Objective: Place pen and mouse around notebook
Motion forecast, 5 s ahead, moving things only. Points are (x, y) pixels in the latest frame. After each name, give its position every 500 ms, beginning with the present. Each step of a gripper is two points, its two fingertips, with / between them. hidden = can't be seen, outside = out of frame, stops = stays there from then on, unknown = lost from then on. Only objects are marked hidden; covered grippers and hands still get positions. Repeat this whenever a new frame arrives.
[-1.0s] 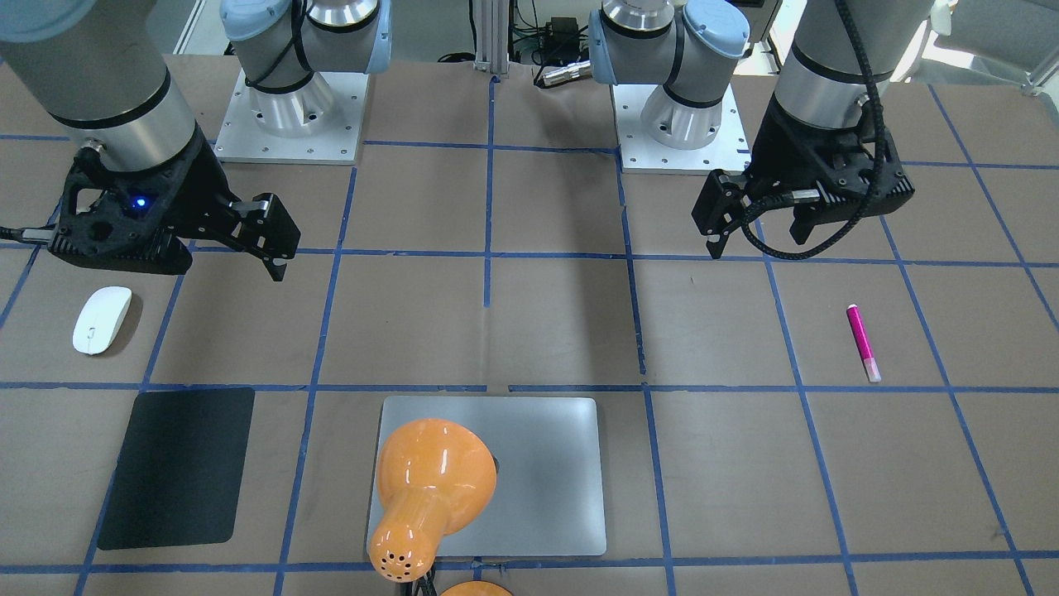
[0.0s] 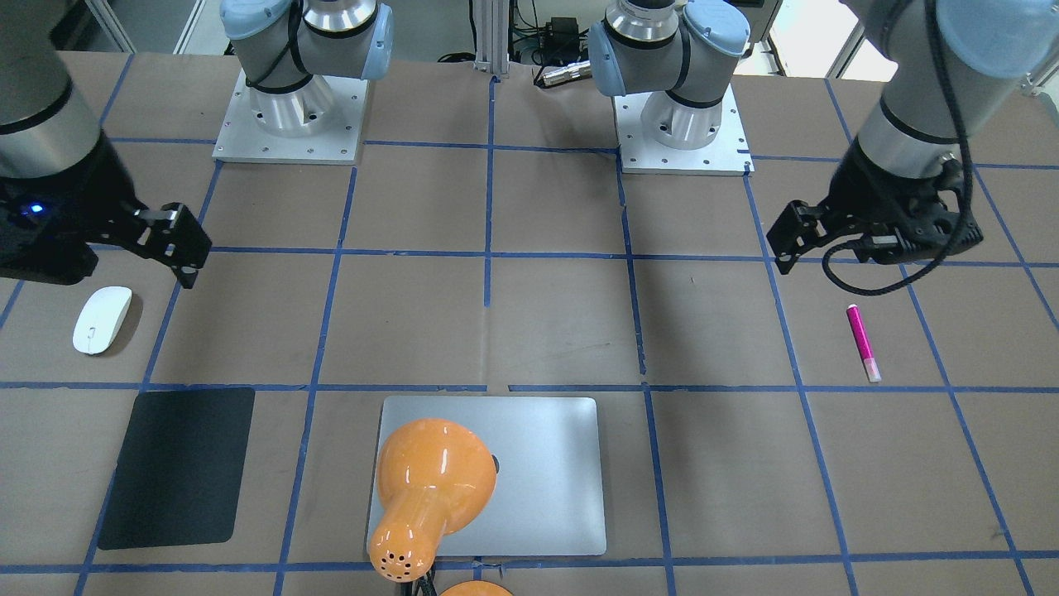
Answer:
pink pen: (864, 343) (864, 343) (864, 343) (864, 343) (861, 342) (826, 344) (696, 356) (584, 348) (521, 338) (501, 345) (485, 351)
white computer mouse: (101, 320) (101, 320) (101, 320) (101, 320) (101, 320) (93, 325) (62, 346) (89, 406) (138, 456) (158, 458) (174, 460)
robot's left gripper: (855, 258)/(784, 269) (921, 324)/(860, 327) (896, 353)/(842, 352) (876, 359)/(848, 358) (871, 358)/(857, 358) (850, 367)/(837, 370) (729, 382)/(720, 392) (589, 350)/(584, 362) (528, 340)/(525, 353) (500, 349)/(498, 363) (509, 330)/(498, 372)
robot's right gripper: (189, 282)/(97, 270) (63, 300)/outside (117, 298)/(54, 290) (137, 301)/(79, 298) (136, 306)/(78, 304) (134, 311)/(83, 310) (101, 322)/(59, 321) (110, 402)/(64, 401) (182, 451)/(140, 447) (202, 450)/(159, 446) (175, 460)/(104, 455)

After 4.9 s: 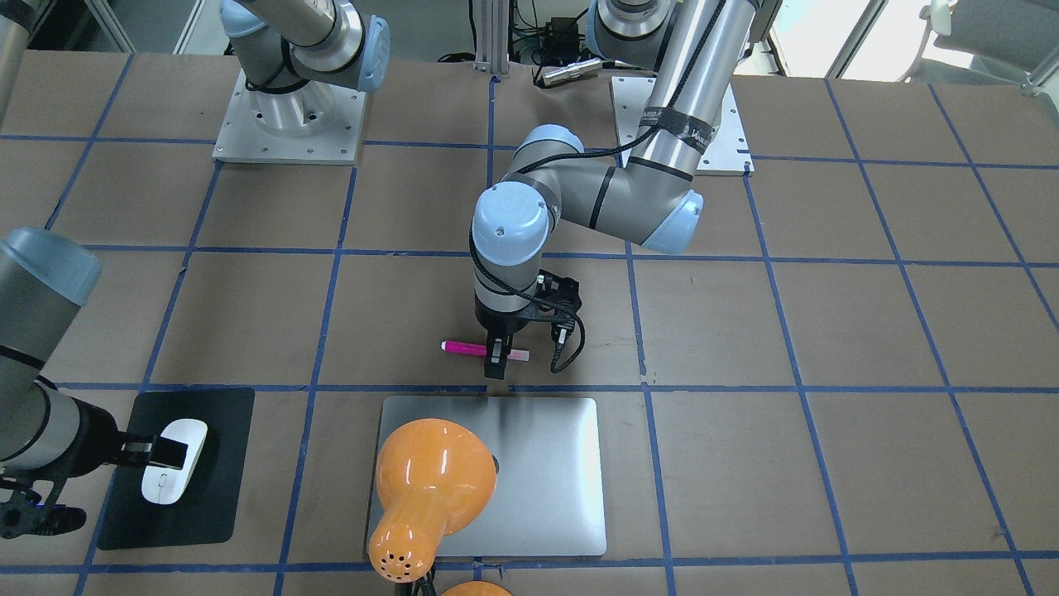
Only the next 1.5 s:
robot's left gripper: (505, 333)/(497, 370) (582, 300)/(541, 341) (750, 239)/(680, 251) (793, 200)/(719, 208)
robot's right gripper: (185, 459)/(117, 454) (220, 397)/(136, 398) (307, 256)/(223, 257) (292, 240)/(211, 239)

